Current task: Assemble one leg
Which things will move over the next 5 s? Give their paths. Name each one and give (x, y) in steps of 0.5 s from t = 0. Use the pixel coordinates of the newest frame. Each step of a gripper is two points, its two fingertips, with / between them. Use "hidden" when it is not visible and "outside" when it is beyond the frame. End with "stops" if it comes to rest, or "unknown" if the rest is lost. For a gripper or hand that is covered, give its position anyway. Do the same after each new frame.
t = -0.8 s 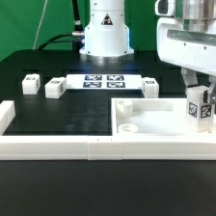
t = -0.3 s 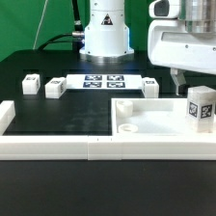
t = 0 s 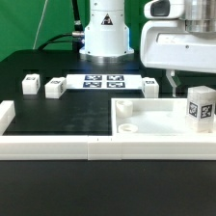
gripper: (184, 96)/outside (181, 99)/outside (182, 101)/outside (192, 100)/(211, 98) (191, 99)/(211, 99) (194, 98)/(208, 102) (198, 97)/(205, 102) (192, 94)/(214, 105) (189, 96)/outside (185, 100)/outside (182, 102)/outside

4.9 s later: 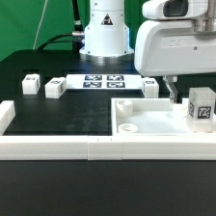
white table leg with tags: (201, 110) (201, 110) (200, 110) (200, 110) (200, 110) (201, 110) (201, 110) (201, 110) (200, 110) (199, 110) (194, 110)
white square tabletop: (162, 122) (162, 122) (162, 122) (162, 122) (162, 122) (162, 122) (162, 122) (162, 122) (161, 122) (161, 121) (157, 120)
gripper: (182, 102)/outside (189, 101)/(214, 99) (192, 100)/(212, 100) (191, 99)/(209, 102) (195, 97)/(206, 102) (198, 97)/(204, 102) (191, 95)/outside (184, 98)/outside (178, 100)/outside (189, 101)/(210, 101) (190, 100)/(210, 101)

